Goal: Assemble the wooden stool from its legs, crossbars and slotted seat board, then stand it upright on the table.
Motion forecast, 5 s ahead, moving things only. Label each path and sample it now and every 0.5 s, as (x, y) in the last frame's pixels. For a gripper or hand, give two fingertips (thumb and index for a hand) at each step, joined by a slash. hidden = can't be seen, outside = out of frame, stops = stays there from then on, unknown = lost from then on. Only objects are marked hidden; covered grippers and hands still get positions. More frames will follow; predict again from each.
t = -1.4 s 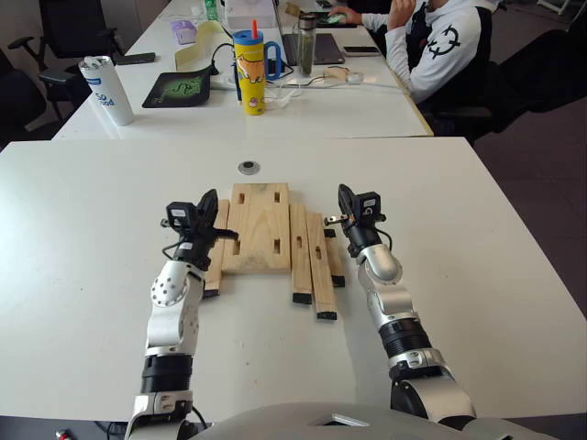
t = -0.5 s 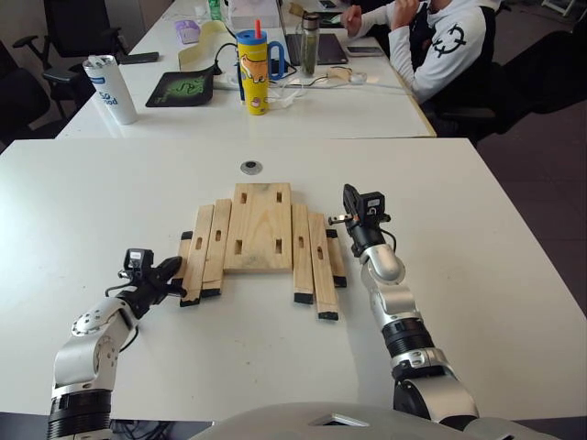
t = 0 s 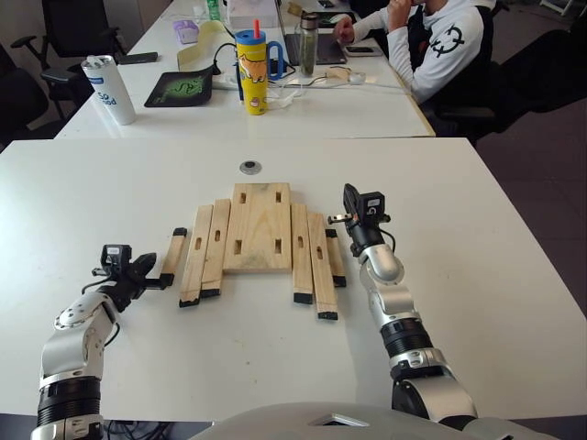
short wooden crossbar: (173, 256) (173, 255) (173, 254) (170, 251) (233, 191) (274, 194) (290, 198) (289, 198) (300, 203) (329, 213) (330, 219)
left gripper: (150, 254)/(156, 254) (155, 256)/(164, 256) (159, 257)/(172, 259) (159, 256)/(176, 258) (222, 195)/(237, 204) (263, 196)/(276, 207) (278, 201)/(293, 212) (273, 199)/(289, 213) (229, 189)/(245, 198) (164, 183)/(175, 182) (163, 192)/(170, 191)
right gripper: (345, 184)/(349, 183) (345, 184)/(349, 183) (346, 184)/(349, 183) (346, 184)/(349, 183) (290, 180)/(293, 187) (288, 175)/(293, 184) (288, 177)/(294, 186) (290, 175)/(296, 184) (303, 180)/(309, 189) (331, 193)/(337, 200) (334, 199)/(340, 206)
hand on the left: (341, 32)/(334, 38) (343, 35)/(337, 42) (344, 38)/(340, 46) stops

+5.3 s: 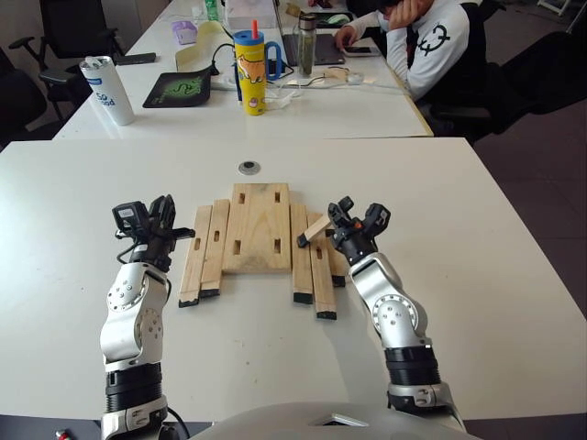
short wooden crossbar: (325, 222) (329, 217) (333, 212) (332, 213) (331, 215) (328, 215) stops
slotted wooden leg: (301, 253) (311, 248) (322, 243) stops
slotted wooden leg: (321, 265) hidden hidden hidden (355, 259) stops
short wooden crossbar: (334, 258) hidden hidden hidden hidden hidden (364, 251) stops
right gripper: (330, 203)/(337, 209) (330, 199)/(338, 200) (330, 193)/(340, 191) (328, 177)/(341, 173) (325, 158)/(342, 153) (324, 163)/(337, 160) (323, 174)/(330, 173) (298, 151)/(303, 149) (290, 130)/(295, 128) (320, 158)/(326, 155) (331, 225)/(337, 221)
hand on the right: (415, 8)/(404, 0) (416, 9)/(406, 0) (418, 9)/(409, 0) (423, 9)/(416, 0) (428, 9)/(425, 0) (430, 9)/(429, 0) stops

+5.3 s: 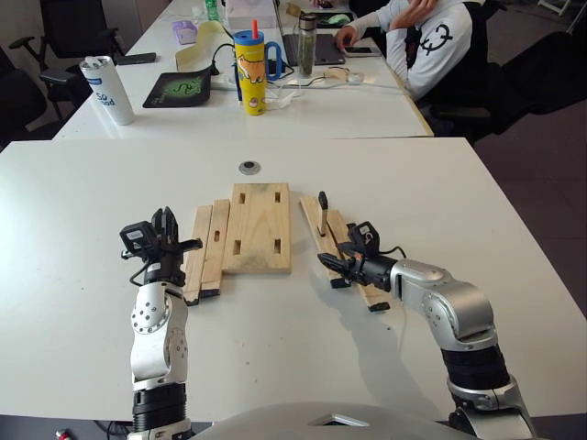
short wooden crossbar: (324, 214) (324, 214) (324, 213) (325, 206) (318, 193) (312, 180) (292, 179) (263, 185) (233, 194) (214, 205) (207, 207)
slotted wooden leg: (325, 241) (325, 241) (324, 240) (318, 232) (302, 216) (286, 201) (263, 198) (236, 204) (206, 211) (177, 216) (170, 220)
left gripper: (160, 208)/(168, 207) (162, 210)/(169, 209) (164, 208)/(171, 207) (180, 201)/(187, 199) (208, 190)/(215, 185) (236, 179)/(244, 171) (231, 179)/(237, 170) (203, 187)/(208, 178) (173, 194)/(177, 186) (148, 197)/(154, 190) (142, 202)/(148, 194)
right gripper: (317, 256)/(324, 253) (319, 260)/(326, 257) (317, 254)/(335, 245) (313, 240)/(332, 230) (302, 230)/(320, 214) (291, 219)/(307, 199) (289, 220)/(303, 196) (293, 226)/(305, 201) (303, 222)/(314, 198) (330, 193)/(342, 182) (337, 193)/(349, 185)
hand on the right: (431, 6)/(431, 0) (431, 6)/(431, 0) (432, 6)/(432, 0) (431, 6)/(430, 0) (431, 6)/(430, 0) (431, 6)/(430, 0) (429, 7)/(426, 0) (424, 8)/(420, 0) (421, 8)/(416, 0) stops

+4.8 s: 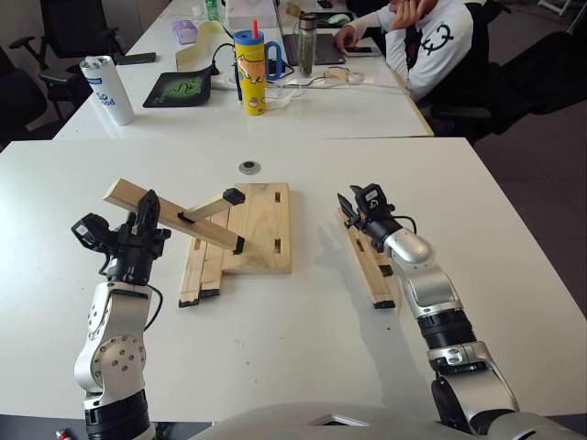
short wooden crossbar: (211, 206) (201, 209) (235, 209) (244, 215) (252, 219) stops
slotted wooden leg: (173, 216) (165, 225) (186, 207) (195, 209) (203, 211) stops
slotted wooden leg: (196, 255) (194, 256) (193, 255) (191, 255) (189, 255) (189, 255) (189, 255) (190, 254) (192, 253) (193, 252) (182, 249)
left gripper: (147, 197)/(152, 190) (136, 209)/(140, 201) (168, 189)/(178, 181) (160, 138)/(183, 136) (130, 91)/(163, 93) (50, 83)/(79, 78) (119, 168)/(142, 164) (153, 215)/(174, 214) (164, 238)/(185, 239) (176, 261)/(197, 264) (161, 263)/(184, 265)
right gripper: (338, 193)/(349, 185) (336, 193)/(349, 185) (338, 194)/(351, 187) (348, 185)/(361, 178) (360, 173)/(374, 167) (379, 164)/(394, 159) (385, 199)/(399, 195) (384, 213)/(396, 209) (377, 211)/(389, 207) (370, 210)/(382, 206) (366, 210)/(378, 205)

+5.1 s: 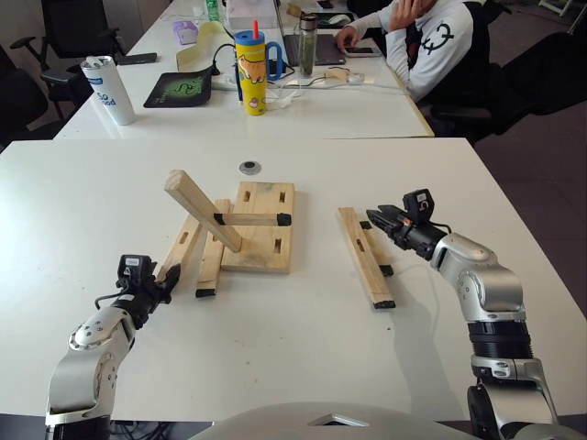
slotted wooden leg: (179, 248) (179, 248) (162, 203) (145, 158) (178, 74) (243, 68) (280, 111) (282, 130) (287, 131) (326, 117) (364, 104)
left gripper: (157, 262)/(180, 264) (157, 270)/(183, 270) (142, 231)/(171, 231) (128, 191)/(158, 191) (151, 110)/(191, 120) (207, 104)/(245, 121) (242, 144)/(274, 162) (246, 159)/(275, 178) (242, 171)/(268, 190) (225, 214)/(247, 235) (209, 256)/(227, 279)
right gripper: (366, 210)/(378, 205) (363, 210)/(375, 205) (362, 189)/(371, 191) (361, 167)/(366, 176) (348, 69)/(349, 93) (319, 11)/(325, 58) (311, 13)/(324, 60) (318, 26)/(331, 61) (328, 34)/(340, 62) (374, 34)/(382, 62) (420, 33)/(423, 61)
hand on the left: (346, 40)/(342, 49) (346, 40)/(342, 49) (346, 40)/(343, 49) (346, 40)/(343, 49) (345, 39)/(340, 46) outside (354, 32)/(347, 34) (352, 32)/(344, 33) (349, 32)/(341, 32) (348, 34)/(340, 36) (347, 37)/(339, 39)
hand on the right: (419, 8)/(412, 0) (419, 8)/(412, 0) (411, 30)/(407, 29) (403, 52)/(402, 58) outside outside outside outside outside outside outside

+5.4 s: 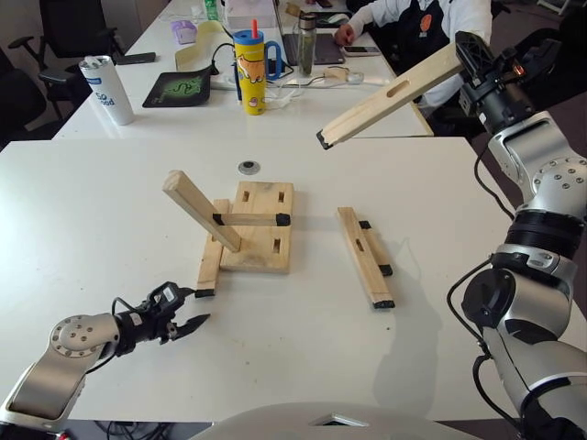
slotted wooden seat board: (260, 226) (260, 226) (265, 224) (273, 221) (281, 218) (284, 216) stops
short wooden crossbar: (252, 219) (252, 219) (261, 216) (275, 212) (289, 207) (294, 205) (293, 204) (293, 204) (294, 204) (300, 202) (305, 199)
slotted wooden leg: (203, 211) (203, 211) (212, 210) (228, 208) (244, 207) (249, 206) (249, 205) (249, 205) (250, 205) (257, 204) (264, 203)
slotted wooden leg: (394, 93) (383, 91) (377, 93) (375, 98) (372, 102) (369, 121) (361, 145) (348, 173) (350, 186) (353, 179) (349, 173)
slotted wooden leg: (213, 247) (215, 228) (216, 220) stops
left gripper: (196, 291)/(210, 314) (199, 260)/(214, 284) (209, 241)/(227, 262) (224, 229)/(247, 246) (240, 217)/(266, 230) (235, 209)/(262, 223) (198, 198)/(228, 206) (179, 181)/(212, 185) (186, 171)/(218, 177) (189, 166)/(222, 172) (188, 162)/(221, 168)
right gripper: (457, 33)/(457, 60) (442, 29)/(444, 57) (434, 30)/(436, 58) (429, 35)/(433, 61) (425, 40)/(430, 65) (409, 60)/(415, 79) (384, 85)/(391, 101) (367, 119)/(374, 134) (376, 138)/(382, 153) (376, 131)/(382, 146) (366, 122)/(373, 137)

